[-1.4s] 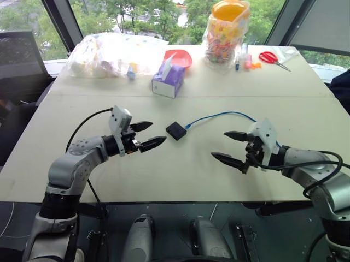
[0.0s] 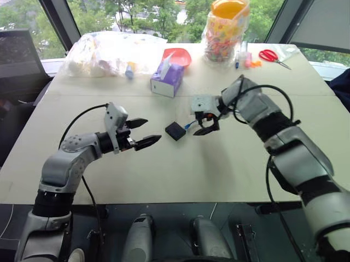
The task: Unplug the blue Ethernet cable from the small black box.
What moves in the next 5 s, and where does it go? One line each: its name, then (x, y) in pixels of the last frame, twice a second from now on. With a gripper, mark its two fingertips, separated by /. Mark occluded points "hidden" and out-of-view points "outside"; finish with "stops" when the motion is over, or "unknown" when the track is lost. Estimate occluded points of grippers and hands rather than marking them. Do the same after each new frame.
small black box: (176, 131) (173, 131) (169, 124) (183, 109) (188, 103) (192, 100) (189, 100) (172, 105) (172, 107) (173, 109) (174, 110)
blue Ethernet cable: (248, 118) (246, 118) (245, 117) (252, 117) (254, 120) (256, 123) (254, 123) (244, 128) (245, 131) (245, 133) (246, 134)
left gripper: (148, 121)/(162, 136) (141, 122)/(156, 138) (140, 116)/(157, 131) (157, 106)/(169, 120) (170, 102)/(182, 113) (185, 102)/(192, 108) (186, 105)/(190, 108) (169, 109)/(171, 112) (169, 110)/(171, 114) (168, 112)/(170, 116) (170, 112)/(171, 117)
right gripper: (195, 118)/(192, 135) (184, 124)/(186, 133) (179, 120)/(182, 124) (194, 106)/(193, 109) (199, 100)/(198, 103) (204, 98)/(202, 102) (206, 97)/(201, 107) (205, 88)/(191, 112) (193, 100)/(186, 115) (183, 111)/(182, 120) (185, 114)/(183, 119)

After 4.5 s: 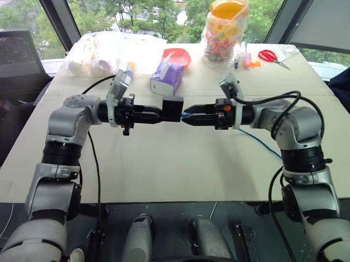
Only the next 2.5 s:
small black box: (173, 109) (174, 110) (173, 110) (173, 109) (180, 111) (176, 113)
blue Ethernet cable: (245, 133) (246, 134) (248, 132) (260, 121) (265, 121) (265, 121)
left gripper: (168, 112)/(170, 116) (170, 112)/(171, 117) (169, 113)/(170, 117) (170, 111)/(172, 115) (176, 115)/(179, 118) (173, 116)/(176, 119)
right gripper: (183, 111)/(182, 120) (185, 114)/(183, 119) (189, 112)/(187, 116) (208, 99)/(207, 101) (215, 102)/(214, 105) (226, 97)/(220, 108)

